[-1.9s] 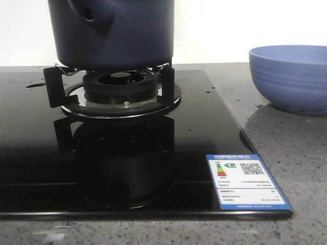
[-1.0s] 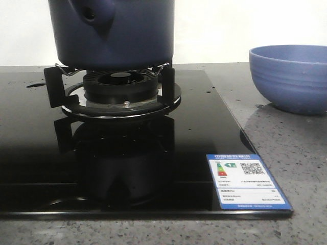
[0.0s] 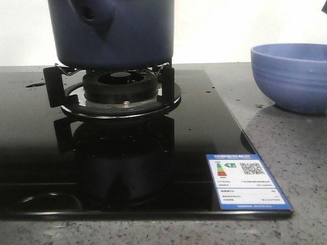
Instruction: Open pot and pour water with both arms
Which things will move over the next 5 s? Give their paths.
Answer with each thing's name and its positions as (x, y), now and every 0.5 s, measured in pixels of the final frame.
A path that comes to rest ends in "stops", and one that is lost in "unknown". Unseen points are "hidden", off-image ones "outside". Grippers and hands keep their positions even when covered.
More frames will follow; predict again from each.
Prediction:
light blue bowl: (301, 78) hidden hidden hidden hidden hidden hidden hidden hidden (302, 1) (314, 52)

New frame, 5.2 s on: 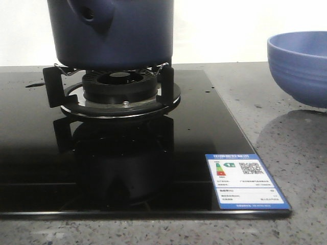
light blue bowl: (317, 68) (315, 78) stops

